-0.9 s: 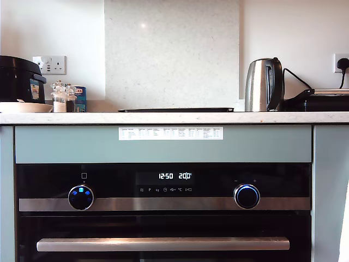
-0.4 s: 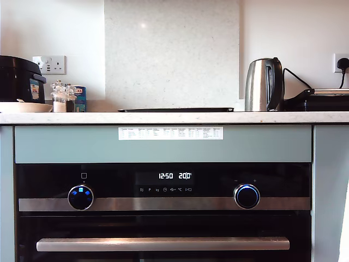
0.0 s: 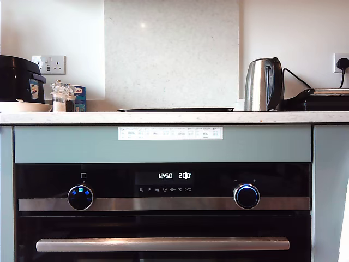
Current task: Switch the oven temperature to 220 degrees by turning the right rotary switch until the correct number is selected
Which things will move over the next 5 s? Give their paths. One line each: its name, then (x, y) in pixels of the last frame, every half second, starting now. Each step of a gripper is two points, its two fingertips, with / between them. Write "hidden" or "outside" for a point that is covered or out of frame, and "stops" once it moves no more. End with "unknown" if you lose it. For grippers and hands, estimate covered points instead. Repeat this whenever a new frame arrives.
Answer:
black robot gripper: outside (333, 45)/(334, 51) (308, 116)/(300, 142) (265, 133)/(264, 172) (239, 141)/(240, 180) (236, 160)/(241, 200) (237, 167)/(241, 203) (235, 176)/(240, 210) (237, 185)/(244, 220) (242, 181)/(250, 215) (244, 182)/(252, 216)

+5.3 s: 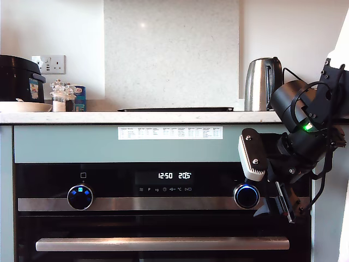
black robot gripper: (245, 182)/(254, 216) (248, 182)/(257, 217) (256, 186)/(267, 222) (256, 186)/(267, 220) (264, 189)/(279, 225) (277, 197)/(300, 192) (272, 166)/(311, 165) (267, 166)/(307, 169) (238, 148)/(275, 160) (223, 128)/(256, 142) (260, 123)/(292, 137)

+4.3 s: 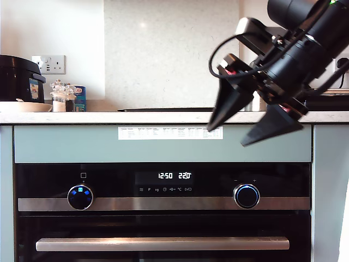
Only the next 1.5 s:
black robot gripper: (209, 130)/(242, 145) (245, 125)/(278, 139) (282, 120)/(313, 134) (318, 114)/(348, 128)

